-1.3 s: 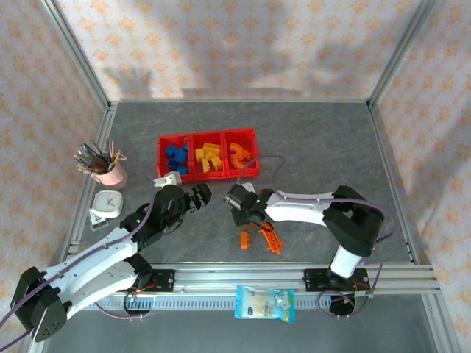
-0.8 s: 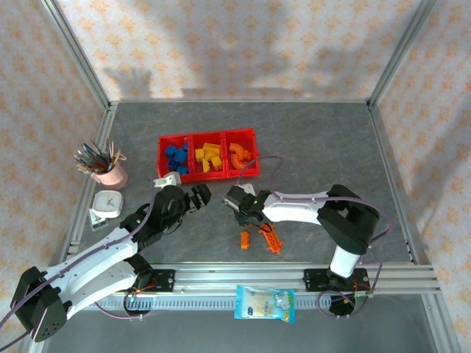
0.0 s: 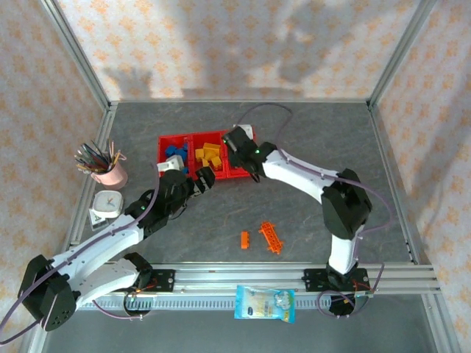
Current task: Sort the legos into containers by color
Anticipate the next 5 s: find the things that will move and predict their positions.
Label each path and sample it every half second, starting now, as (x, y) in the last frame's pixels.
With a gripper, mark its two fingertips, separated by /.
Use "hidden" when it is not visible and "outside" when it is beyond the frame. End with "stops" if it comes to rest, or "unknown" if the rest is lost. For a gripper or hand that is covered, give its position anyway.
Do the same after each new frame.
orange rectangular lego brick: (244, 240) (244, 240) (244, 240) (244, 240) (244, 240) (244, 240) (244, 240) hidden hidden hidden (242, 143)
robot's left gripper: (186, 180)/(204, 165) (187, 175)/(205, 160) (187, 173)/(204, 159) (183, 184)/(199, 170) (179, 195)/(196, 181) (181, 198)/(198, 184) (181, 198)/(198, 184) (180, 190)/(197, 176) (184, 176)/(202, 162) (183, 174)/(201, 160) (186, 177)/(204, 163)
robot's right gripper: (237, 153)/(244, 153) (236, 138)/(248, 137) (236, 144)/(250, 143) (234, 179)/(252, 177) (232, 218)/(250, 216) (239, 231)/(251, 231) (240, 232)/(246, 231) (236, 187)/(241, 187) (241, 142)/(246, 143) (238, 136)/(251, 136) (258, 167)/(277, 168)

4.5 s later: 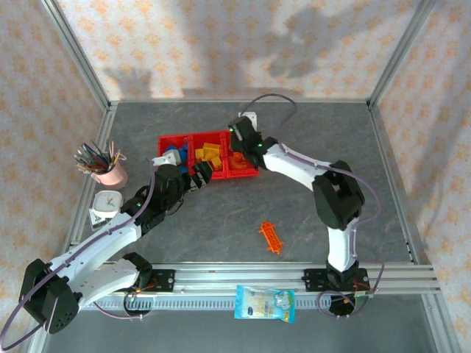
long orange lego chassis: (271, 238) (271, 238) (271, 238) (269, 239) (267, 240) (262, 227) (251, 177) (240, 148) stops
robot's left gripper: (183, 174)/(201, 160) (186, 177)/(204, 163) (194, 193)/(211, 180) (191, 196)/(208, 182) (191, 195)/(208, 181) (190, 194)/(207, 181) (180, 173)/(198, 159) (169, 168)/(188, 152) (166, 167)/(184, 151) (133, 168)/(152, 149) (125, 181)/(148, 167)
robot's right gripper: (237, 136)/(251, 136) (258, 166)/(277, 167) (255, 212)/(276, 211) (255, 233)/(275, 232) (261, 236)/(272, 235) (258, 227)/(266, 227) (252, 162)/(259, 163) (243, 135)/(251, 135) (237, 132)/(255, 133) (319, 142)/(343, 157) (330, 164)/(352, 176)

